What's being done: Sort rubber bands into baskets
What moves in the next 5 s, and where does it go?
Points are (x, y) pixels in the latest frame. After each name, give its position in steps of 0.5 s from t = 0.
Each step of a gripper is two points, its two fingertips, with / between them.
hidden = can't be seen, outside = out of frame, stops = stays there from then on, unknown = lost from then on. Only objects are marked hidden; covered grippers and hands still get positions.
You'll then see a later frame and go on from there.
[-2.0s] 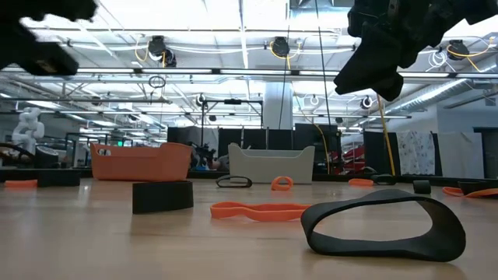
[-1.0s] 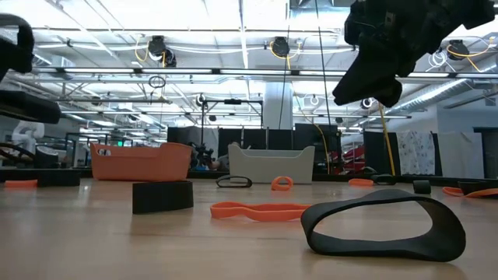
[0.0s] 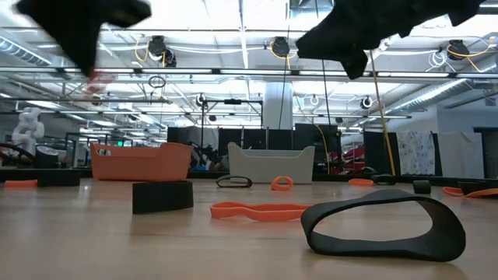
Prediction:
small orange rubber band: (100, 81) (163, 89) hidden hidden hidden hidden hidden hidden hidden hidden hidden
thin orange rubber band: (361, 183) (361, 183) (361, 183) (361, 183) (361, 183) (361, 183) (361, 183) (362, 182) (362, 177) (349, 128) (345, 97)
robot's left gripper: (96, 76)/(95, 75) (160, 84)/(160, 84) (162, 125)/(162, 125) (157, 152)/(157, 152) (146, 151)/(151, 152) (186, 126)/(190, 123) (228, 92)/(229, 86) (227, 93)/(228, 87) (230, 88)/(230, 82) (277, 71)/(274, 66) (311, 85)/(312, 88)
robot's right gripper: (296, 48)/(297, 55) (289, 66)/(291, 71) (303, 97)/(306, 99) (322, 115)/(325, 115) (322, 115)/(325, 116) (336, 132)/(340, 133) (353, 177)/(356, 176) (355, 186)/(359, 185) (359, 178)/(359, 178) (343, 122)/(343, 122) (341, 92)/(341, 92)

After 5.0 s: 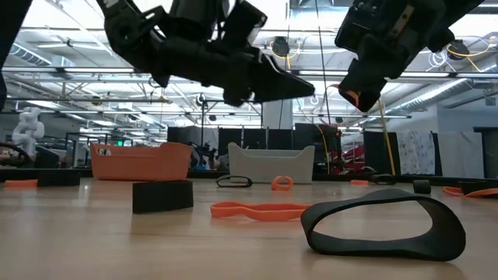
thin orange rubber band: (345, 95) (344, 93) (342, 93) (309, 107) (243, 113) (174, 127) (142, 145) hidden hidden hidden hidden
robot's left gripper: (313, 87)/(313, 91) (329, 86)/(331, 89) (331, 86)/(333, 89) (327, 94)/(327, 94) (236, 98)/(236, 98) (168, 124)/(168, 124) (146, 148)/(146, 148) (152, 142)/(151, 146) (151, 130)/(151, 138) (196, 110)/(197, 106) (277, 123)/(279, 121)
robot's right gripper: (340, 90)/(340, 90) (339, 87)/(339, 87) (335, 84)/(335, 84) (328, 89)/(326, 93) (329, 91)/(324, 103) (370, 127)/(368, 138) (392, 136)/(393, 147) (381, 129)/(382, 141) stops

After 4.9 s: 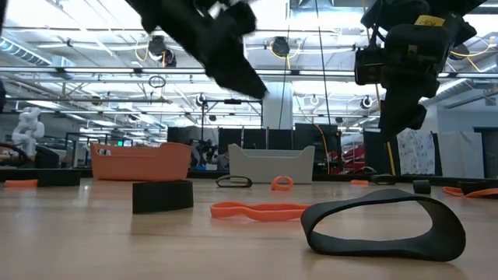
small orange rubber band: (282, 184) (280, 177) (279, 170) (197, 89) (147, 128) (150, 135) hidden hidden hidden hidden hidden
robot's left gripper: (265, 101)/(266, 97) (283, 178)/(288, 183) (275, 167)/(276, 168) (195, 89)/(195, 89) (145, 127)/(145, 127) (147, 137)/(147, 137) (148, 139)/(148, 139) (141, 146)/(143, 150) (153, 122)/(155, 121) (184, 80)/(181, 70) (190, 54)/(182, 39)
robot's right gripper: (382, 129)/(381, 140) (383, 129)/(382, 140) (383, 129)/(382, 140) (382, 129)/(382, 140) (376, 125)/(376, 137) (457, 98)/(456, 113) (463, 175)/(463, 175) (472, 201)/(471, 195) (463, 189)/(463, 189) (453, 147)/(453, 147) (470, 174)/(465, 172)

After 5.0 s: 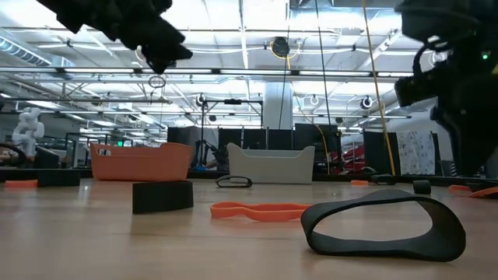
large orange rubber band: (476, 191) (478, 191) (480, 185) (477, 162) (481, 165) (483, 196) (485, 196) (487, 197) (464, 184) (404, 133) (341, 54)
robot's left gripper: (190, 54)/(182, 39) (196, 45)/(189, 29) (196, 45)/(189, 30) (196, 45)/(189, 30) (194, 49)/(187, 34) (193, 52)/(185, 38) (196, 72)/(188, 59) (194, 80)/(183, 69) (202, 67)/(191, 55) (243, 36)/(231, 18) (304, 37)/(297, 14)
robot's right gripper: (470, 174)/(465, 172) outside/(483, 189) outside (481, 149)/(481, 149) (489, 131)/(487, 134) (494, 155)/(491, 160) (486, 168)/(475, 175) (496, 198)/(460, 194) (474, 190)/(472, 190) (387, 113)/(387, 113) (330, 40)/(330, 40)

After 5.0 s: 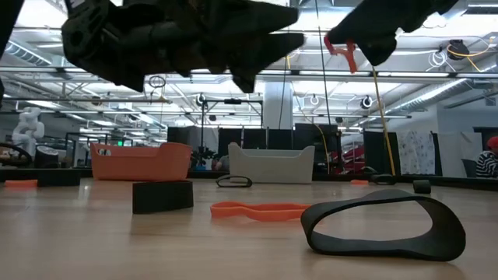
large orange rubber band: (341, 54) (339, 60) (335, 61) (335, 60) (333, 62) (330, 65) (326, 70) (322, 75) (290, 76) (185, 111) (138, 143)
robot's left gripper: (304, 37)/(297, 14) (324, 67)/(328, 48) (322, 78)/(326, 58) (322, 77)/(326, 53) (324, 71)/(325, 45) (322, 76)/(324, 50) (321, 82)/(323, 64) (321, 74)/(322, 73) (283, 73)/(283, 73) (176, 103)/(176, 103) (141, 134)/(141, 134)
robot's right gripper: (330, 40)/(330, 40) (327, 44)/(327, 44) (325, 46)/(325, 46) (324, 48)/(324, 48) (324, 50)/(324, 50) (319, 50)/(319, 50) (316, 53)/(316, 53) (317, 52)/(316, 55) (324, 55)/(322, 67) stops

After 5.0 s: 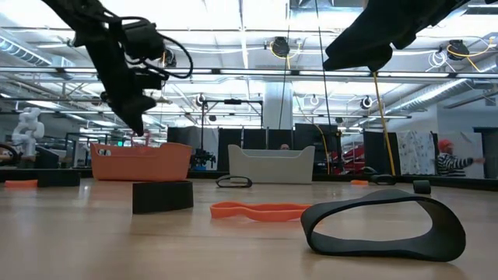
robot's left gripper: (141, 134)/(141, 134) (137, 137)/(138, 138) (133, 137)/(137, 140) (142, 124)/(148, 127) (188, 96)/(191, 94) (208, 93)/(206, 87) (228, 146)/(223, 146) (223, 153)/(215, 152) (231, 125)/(215, 117) (263, 185)/(251, 190) (246, 206)/(235, 211)
robot's right gripper: (327, 55)/(323, 68) (325, 53)/(322, 66) (325, 53)/(322, 65) (325, 53)/(321, 66) (325, 53)/(321, 66) (325, 53)/(321, 65) (325, 53)/(321, 65) (324, 53)/(321, 65) (323, 66)/(321, 77) (319, 58)/(317, 71) (319, 56)/(316, 70)

